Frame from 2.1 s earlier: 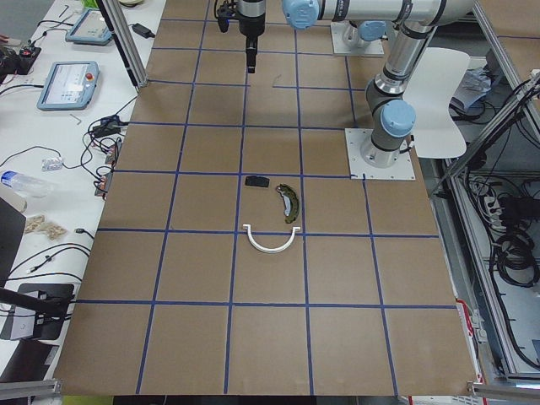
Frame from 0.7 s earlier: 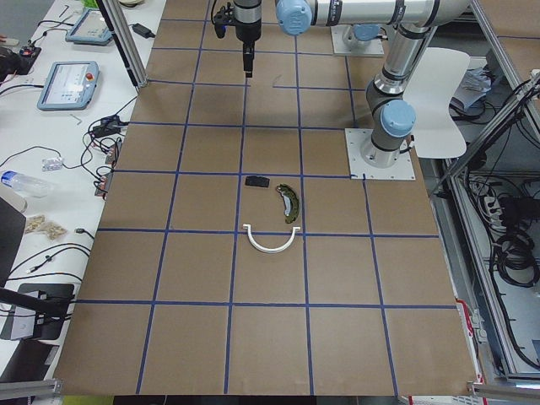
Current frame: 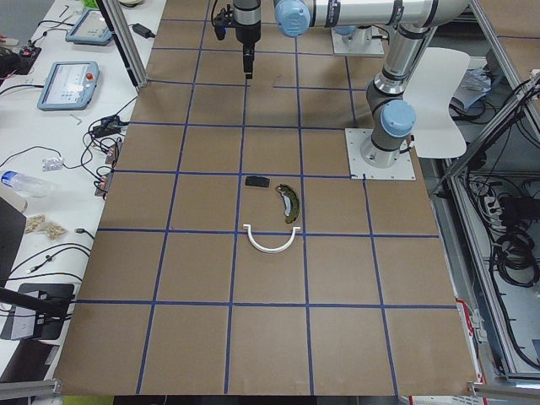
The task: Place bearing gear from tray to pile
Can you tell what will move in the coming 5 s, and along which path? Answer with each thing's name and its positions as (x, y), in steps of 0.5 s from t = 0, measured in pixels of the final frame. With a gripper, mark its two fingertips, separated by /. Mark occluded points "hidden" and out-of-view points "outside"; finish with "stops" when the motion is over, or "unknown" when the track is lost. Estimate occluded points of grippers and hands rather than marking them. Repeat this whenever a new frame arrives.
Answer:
robot's left gripper: (249, 79)/(251, 61) (250, 81)/(252, 64) (255, 85)/(256, 68) (259, 78)/(260, 61) (266, 80)/(266, 63) (268, 80)/(269, 63) (268, 80)/(269, 62) (270, 81)/(271, 63) stops
robot's right gripper: outside outside outside outside outside outside outside outside outside (246, 6)/(243, 4) (250, 55)/(249, 52)

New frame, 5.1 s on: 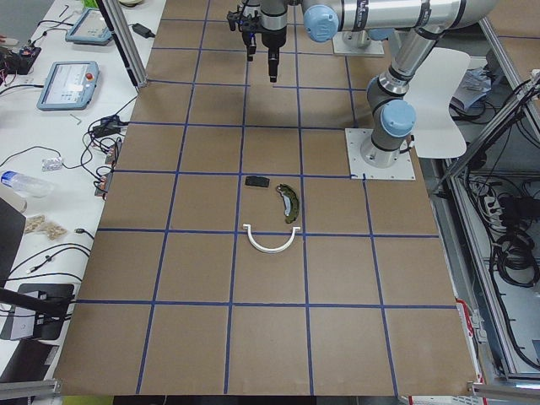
small black bearing gear: (251, 59) (255, 77) (257, 89) (257, 89) (257, 89) (257, 89) (257, 89) (257, 89) (257, 89) (255, 90) (250, 91)
robot's left gripper: (274, 83)/(274, 66) (274, 85)/(275, 67) (274, 89)/(274, 72) (269, 94)/(269, 77) (259, 86)/(260, 70) (256, 88)/(258, 74) (258, 93)/(259, 79) (259, 95)/(260, 84) (259, 97)/(260, 86) (260, 96)/(260, 89) (257, 92)/(258, 88)
robot's right gripper: (251, 64)/(251, 62) (259, 83)/(258, 80) (254, 76)/(251, 67) (244, 37)/(241, 27) outside outside outside outside outside outside outside

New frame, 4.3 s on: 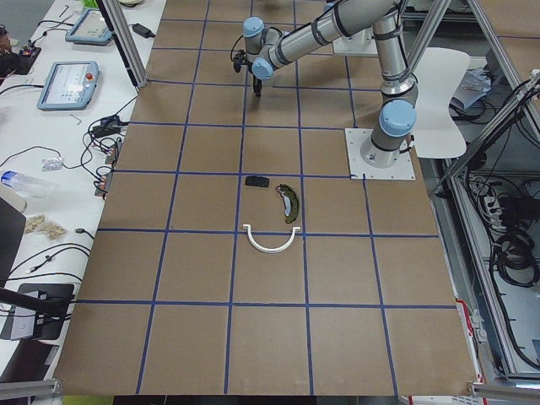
small black bearing gear: (257, 89) (252, 90) (247, 91) (243, 106) (241, 135) (246, 165) (256, 191) (261, 195) stops
small black bearing gear: hidden hidden hidden hidden (237, 42) (243, 60) (251, 85) stops
robot's left gripper: (259, 97)/(260, 88) (259, 94)/(260, 90) (251, 92)/(251, 88) (238, 109)/(239, 105) (239, 141)/(240, 136) (251, 172)/(251, 167) (259, 194)/(259, 189) (263, 196)/(263, 191) (262, 199)/(263, 193) (252, 198)/(254, 179) (233, 156)/(234, 137)
robot's right gripper: outside outside outside outside (238, 34)/(237, 32) (251, 74)/(251, 71) (253, 87)/(254, 83) (244, 78)/(244, 68) (245, 36)/(245, 25) outside outside

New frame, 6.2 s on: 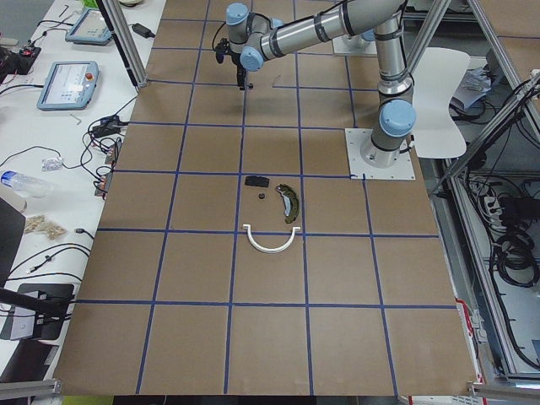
small black bearing gear: (251, 85) (251, 85) (251, 85) (251, 85) (246, 87) (237, 101) (229, 141) (237, 168) (246, 194) (249, 198) (251, 201)
robot's left gripper: (243, 91)/(244, 76) (248, 89)/(249, 75) (251, 92)/(252, 79) (252, 90)/(253, 84) (250, 87)/(250, 83) (236, 99)/(236, 95) (230, 141)/(231, 136) (241, 180)/(242, 175) (251, 198)/(253, 192) (254, 201)/(255, 196) (257, 201)/(258, 195)

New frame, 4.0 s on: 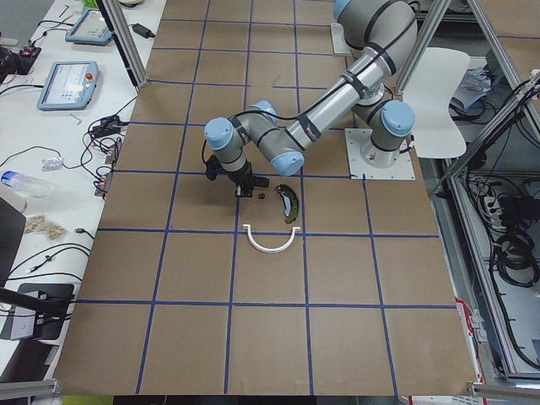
small black bearing gear: (246, 195) (249, 198) (252, 201) (253, 202) (255, 204) (259, 203) stops
robot's left gripper: (252, 198)/(253, 192) (254, 201)/(255, 196) (257, 201)/(258, 196) (257, 202)/(258, 197) (260, 205)/(261, 200) (263, 205)/(265, 197) (256, 209)/(260, 190) (236, 187)/(240, 165) (228, 129)/(230, 108) (235, 87)/(236, 68) (247, 76)/(247, 58)

